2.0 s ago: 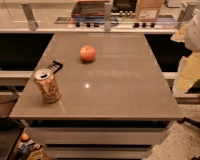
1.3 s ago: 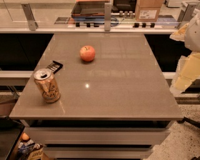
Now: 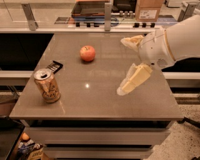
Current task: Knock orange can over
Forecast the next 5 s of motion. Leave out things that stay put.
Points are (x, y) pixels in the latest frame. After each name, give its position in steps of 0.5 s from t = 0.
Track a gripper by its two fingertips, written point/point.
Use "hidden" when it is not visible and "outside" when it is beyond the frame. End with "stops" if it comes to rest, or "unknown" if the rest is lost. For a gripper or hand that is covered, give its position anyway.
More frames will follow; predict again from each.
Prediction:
robot gripper: (119, 93)/(122, 41) (106, 99)/(111, 47) (99, 101)/(104, 50) (94, 103)/(100, 55) (85, 105)/(92, 59) (76, 105)/(84, 61) (67, 106)/(76, 62) (61, 106)/(72, 63) (56, 104)/(68, 63) (51, 102)/(64, 61) (47, 99)/(59, 64)

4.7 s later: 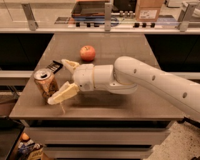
orange soda can: (47, 86) (47, 84) (47, 83) (46, 83) (45, 84) (51, 81) (57, 78) (63, 76) (67, 75) (70, 75) (74, 77)
robot gripper: (49, 102)/(62, 61) (46, 98)/(58, 65) (44, 93)/(53, 70) (41, 91)/(49, 73) (40, 91)/(48, 74) (46, 88)/(54, 71) (52, 85)/(60, 69) (58, 83)/(65, 67) (61, 82)/(68, 67) (65, 82)/(71, 67) (69, 85)/(76, 71)

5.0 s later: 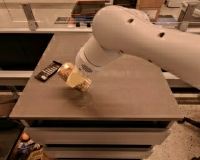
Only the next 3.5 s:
orange soda can: (74, 77) (75, 82) (75, 84) (73, 85) (73, 86) (74, 85) (75, 84) (76, 83)
robot gripper: (69, 85)/(76, 71) (69, 90)/(77, 75) (69, 92)/(76, 78) (68, 93)/(74, 78) (68, 94)/(74, 79) (68, 94)/(74, 79) (65, 99)/(76, 72) (62, 105)/(78, 65)

